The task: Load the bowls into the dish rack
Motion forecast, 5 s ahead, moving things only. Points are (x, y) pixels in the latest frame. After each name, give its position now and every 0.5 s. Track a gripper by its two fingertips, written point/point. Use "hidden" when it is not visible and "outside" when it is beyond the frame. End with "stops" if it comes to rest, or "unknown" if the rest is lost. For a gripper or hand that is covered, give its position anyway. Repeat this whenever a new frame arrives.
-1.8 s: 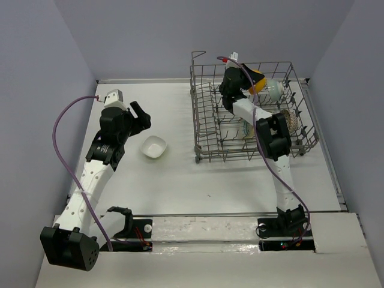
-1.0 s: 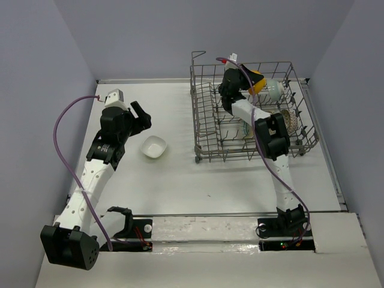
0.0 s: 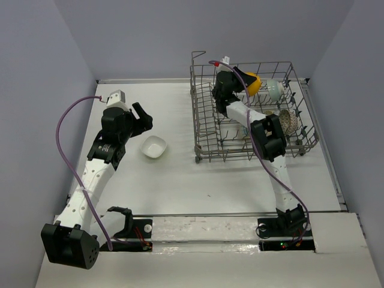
orange bowl: (252, 83) (252, 84) (250, 86) (249, 88) (248, 89) (248, 90) (248, 91) (250, 91) hidden hidden (246, 92)
robot's left gripper: (135, 123)/(151, 117) (135, 123)/(151, 117) (135, 123)/(151, 117) (135, 123)/(151, 117) (135, 123)/(151, 117) (135, 123)/(151, 117) (135, 123)/(151, 117) (136, 123)/(151, 118) (136, 123)/(151, 118) (136, 123)/(151, 118) (127, 128)/(142, 120)
robot's right gripper: (253, 78)/(255, 77) (253, 79)/(255, 77) (250, 81)/(252, 79) (247, 83)/(252, 80) (246, 85)/(251, 82) (244, 87)/(250, 83) (245, 87)/(252, 83) (246, 87)/(254, 84) (243, 86)/(256, 82) (241, 83)/(255, 80) (240, 78)/(256, 77)

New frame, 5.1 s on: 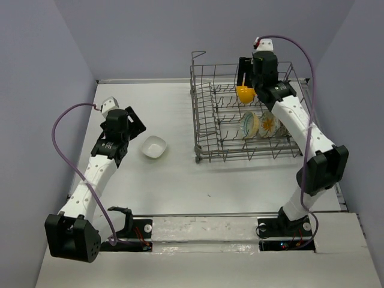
green square bowl with white interior: (154, 147) (154, 147) (154, 147) (154, 147) (154, 147) (154, 147) (154, 147) (154, 146) (182, 112) (241, 41) (223, 78)
robot's left gripper: (125, 132)/(140, 123) (129, 150)/(142, 140) (134, 154)/(145, 144) (135, 153)/(145, 143) (96, 108)/(108, 94) (87, 98)/(99, 83) (90, 98)/(102, 83) (90, 98)/(102, 83) (91, 99)/(103, 85) (93, 101)/(105, 87) (96, 101)/(107, 87)
robot's right gripper: (242, 75)/(259, 75) (243, 76)/(260, 77) (238, 78)/(255, 78) (198, 95)/(212, 90) (153, 134)/(164, 125) (146, 151)/(154, 143) (145, 159)/(151, 152) (147, 156)/(150, 154) (148, 152)/(148, 152) (209, 51)/(209, 51) (219, 78)/(219, 78)

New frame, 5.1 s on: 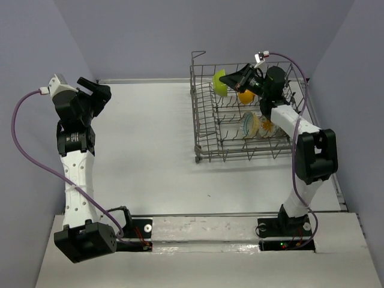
green square bowl with white interior: (220, 83) (210, 87) (207, 83) (206, 84) (206, 90) (203, 97) (204, 97) (205, 97) (208, 96) stops
robot's right gripper: (218, 79)/(218, 79) (212, 82)/(212, 82) (208, 77)/(208, 77) (206, 78)/(206, 78) (205, 85)/(205, 85) (200, 92)/(200, 92) (202, 93)/(202, 93) (206, 90)/(207, 91) (211, 90)/(212, 91) stops

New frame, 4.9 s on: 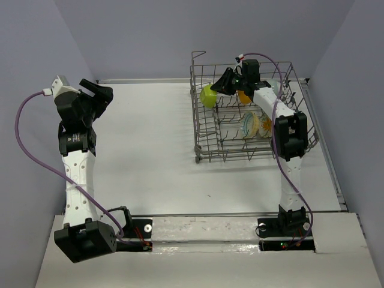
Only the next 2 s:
robot's right gripper: (212, 89)/(215, 91) (215, 88)/(218, 90) (217, 96)/(221, 97) (217, 93)/(222, 96) (215, 72)/(229, 77)

